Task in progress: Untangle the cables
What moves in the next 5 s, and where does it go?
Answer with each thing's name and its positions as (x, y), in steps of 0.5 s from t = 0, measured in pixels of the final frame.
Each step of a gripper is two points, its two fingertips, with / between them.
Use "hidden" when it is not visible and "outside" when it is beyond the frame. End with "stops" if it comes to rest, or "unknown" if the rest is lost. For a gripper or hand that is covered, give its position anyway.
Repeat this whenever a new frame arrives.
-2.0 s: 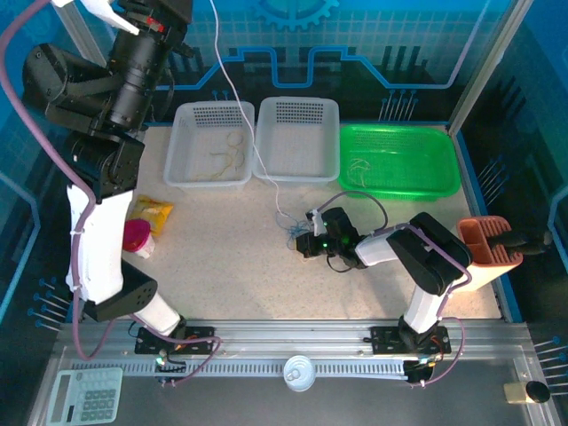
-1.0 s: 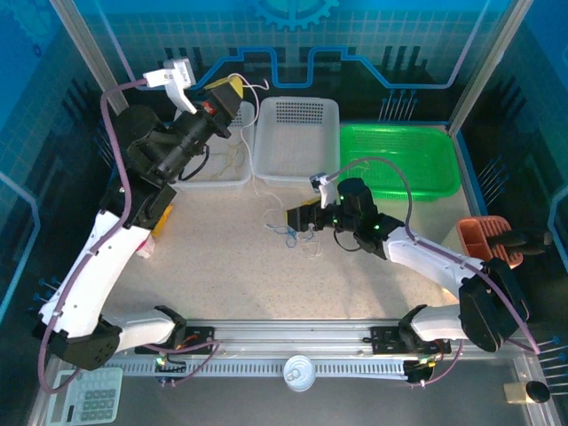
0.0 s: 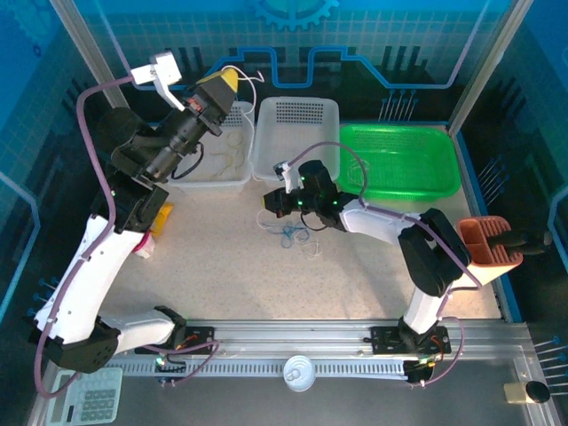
long white cable: (248, 140) (250, 144) (253, 148) (286, 144) (326, 137) (348, 139) (358, 145) (368, 151) (371, 157) (367, 161) (368, 162)
blue cable: (289, 234) (284, 243) (280, 251) stops
blue cable: (292, 234) (282, 243) (271, 252) stops
thin white cable: (307, 245) (288, 251) (268, 257) stops
robot's left gripper: (233, 72)/(233, 72) (245, 86)/(245, 86) (249, 94)/(249, 94) (254, 103)/(254, 103) (275, 121)/(278, 120) (273, 128)/(294, 125) (271, 131)/(295, 127) (266, 128)/(289, 125) (264, 132)/(287, 129) (259, 139)/(282, 136) (253, 159)/(277, 156)
robot's right gripper: (262, 201)/(262, 200) (263, 197)/(263, 197) (254, 241)/(254, 241) (284, 189)/(284, 189) (344, 128)/(345, 128) (397, 82)/(397, 82) (411, 72)/(411, 72) (398, 91)/(398, 91) (392, 120)/(392, 120) (380, 135)/(403, 141) (364, 137)/(387, 142)

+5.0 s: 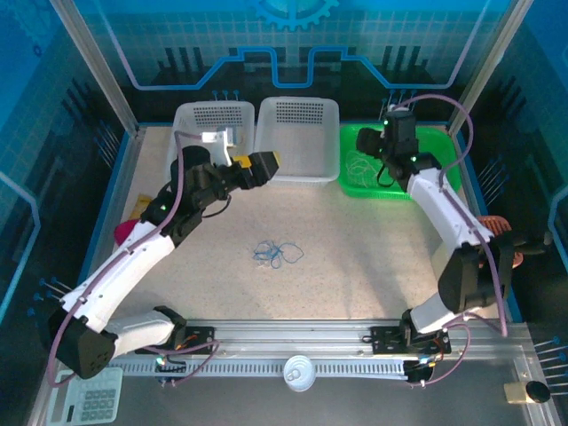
blue cable: (279, 253) (279, 253) (279, 253) (276, 250) (282, 203) (295, 199) (302, 201) (308, 190) (311, 183) (301, 192) (292, 199)
blue cable: (269, 254) (269, 254) (269, 254) (268, 254) (279, 208) (294, 205) (299, 210) (303, 201) (306, 194) (295, 205) (287, 213)
thin white cable: (264, 258) (264, 258) (264, 258) (264, 258) (279, 212) (298, 212) (303, 225) (305, 222) (307, 213) (296, 222) (287, 230)
robot's left gripper: (253, 158)/(277, 156) (237, 201)/(262, 196) (235, 210)/(260, 203) (236, 211)/(260, 204) (236, 211)/(261, 204) (252, 208)/(270, 205) (264, 208)/(279, 208) (262, 222)/(278, 216) (271, 221)/(284, 218) (274, 212)/(285, 210) (272, 186)/(285, 188)
robot's right gripper: (365, 137)/(388, 142) (312, 233)/(334, 232) (299, 256)/(319, 259) (296, 253)/(296, 253) (287, 197)/(287, 197) (303, 195)/(303, 195) (314, 190)/(314, 190) (321, 177)/(321, 177) (324, 167)/(324, 167) (317, 172)/(317, 172) (300, 190)/(300, 190)

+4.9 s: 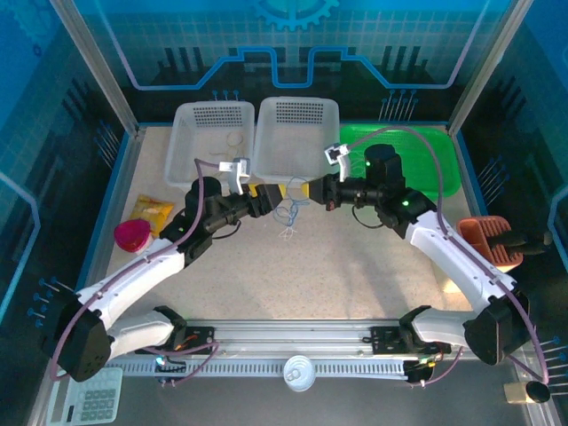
blue cable: (293, 199) (290, 200) (288, 201) (286, 202) (277, 197) (277, 193) (278, 187) (277, 177) (264, 155) (255, 149) (258, 159)
blue cable: (287, 213) (286, 214) (286, 214) (286, 215) (281, 207) (283, 204) (284, 203) (291, 210) (304, 225) (303, 234) (300, 237)
thin white cable: (288, 230) (286, 230) (285, 230) (284, 231) (280, 224) (284, 221) (287, 223) (297, 233) (310, 244) (311, 250) (310, 252)
robot's left gripper: (272, 187)/(285, 187) (274, 191)/(286, 192) (281, 194)/(285, 195) (284, 189)/(284, 190) (277, 180)/(277, 180) (278, 176)/(278, 176) (283, 176)/(283, 176) (274, 143)/(274, 143) (255, 110)/(255, 111) (254, 108)/(254, 109) (263, 133)/(263, 133)
robot's right gripper: (303, 187)/(303, 187) (294, 197)/(294, 197) (292, 199)/(292, 199) (295, 197)/(295, 197) (299, 218)/(312, 211) (289, 229)/(304, 218) (280, 216)/(282, 214) (295, 232)/(295, 232) (304, 242)/(304, 242) (304, 245)/(312, 244) (303, 234)/(322, 227)

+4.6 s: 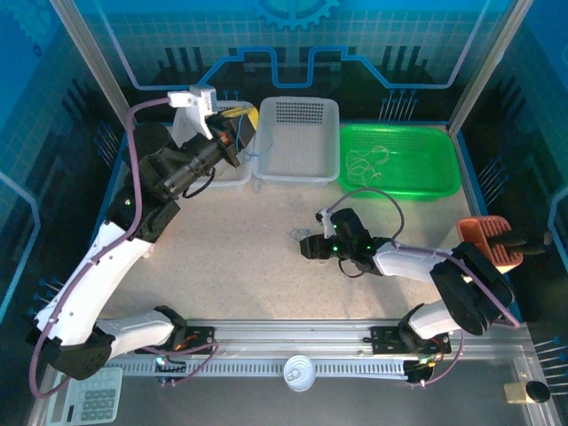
blue cable: (254, 149) (259, 161) (265, 173) (270, 178) (270, 178) (270, 175) (270, 174) (266, 177) (266, 178) (266, 178) (272, 172)
robot's left gripper: (255, 111)/(255, 111) (264, 138)/(264, 138) (266, 146)/(266, 146) (269, 151)/(269, 151) (271, 149)/(271, 149) (272, 146)/(272, 146) (271, 145)/(272, 145) (266, 144)/(267, 144) (267, 145)/(267, 145) stops
robot's right gripper: (302, 245)/(315, 242) (305, 233)/(325, 226) (300, 215)/(319, 204) (291, 209)/(307, 195) (278, 206)/(293, 193) (263, 206)/(277, 194) (262, 195)/(268, 191) (291, 177)/(291, 177) (294, 177)/(305, 171) (284, 185)/(297, 174) (274, 176)/(280, 172)

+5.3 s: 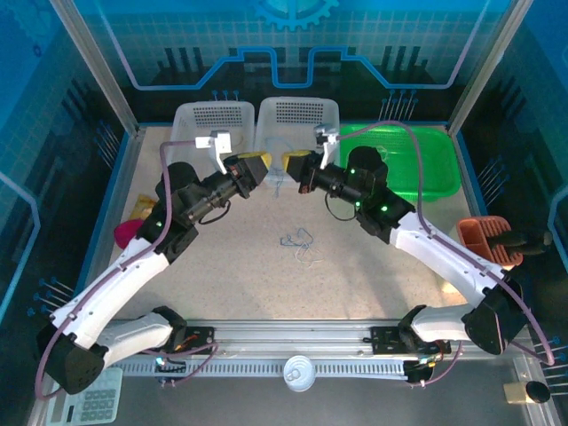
blue cable: (279, 167) (285, 159) (292, 152) (295, 169) stops
blue cable: (296, 239) (296, 239) (296, 239) (296, 239) (296, 239) (297, 239) (298, 239) (301, 228) (303, 218) (305, 208) (306, 198)
thin white cable: (308, 254) (308, 254) (308, 254) (308, 254) (308, 254) (308, 254) (308, 254) (309, 247) (309, 240) (302, 239) (290, 242)
robot's left gripper: (266, 154)/(270, 155) (251, 176)/(265, 178) (244, 178)/(265, 180) (244, 182)/(266, 183) (246, 198)/(271, 197) (264, 234)/(282, 238) (279, 238)/(292, 243) (285, 240)/(285, 240) (291, 208)/(291, 208) (290, 196)/(290, 196) (288, 190)/(288, 190)
robot's right gripper: (284, 156)/(284, 156) (297, 118)/(297, 118) (293, 129)/(293, 129) (295, 143)/(311, 142) (306, 192)/(323, 190) (320, 223)/(337, 222) (318, 237)/(333, 236) (309, 250)/(318, 249) (308, 254)/(315, 254) (313, 252)/(320, 252) (311, 239)/(327, 237)

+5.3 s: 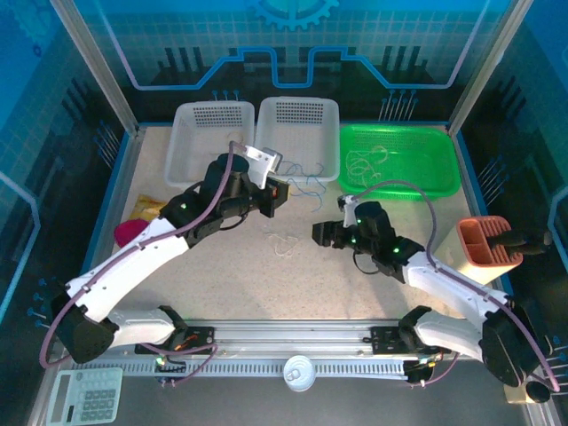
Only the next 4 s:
robot's left gripper: (289, 187)/(289, 187) (285, 192)/(285, 192) (284, 189)/(285, 189) (284, 189)/(285, 189) (285, 187)/(285, 187) (284, 189)/(284, 189) (265, 188)/(280, 192) (245, 182)/(274, 188) (262, 190)/(282, 201)
robot's right gripper: (314, 228)/(330, 226) (325, 209)/(343, 208) (314, 205)/(326, 204) (320, 202)/(332, 200) (306, 210)/(317, 208) (307, 208)/(307, 208) (319, 200)/(319, 200) (316, 189)/(316, 189) (323, 186)/(323, 186)

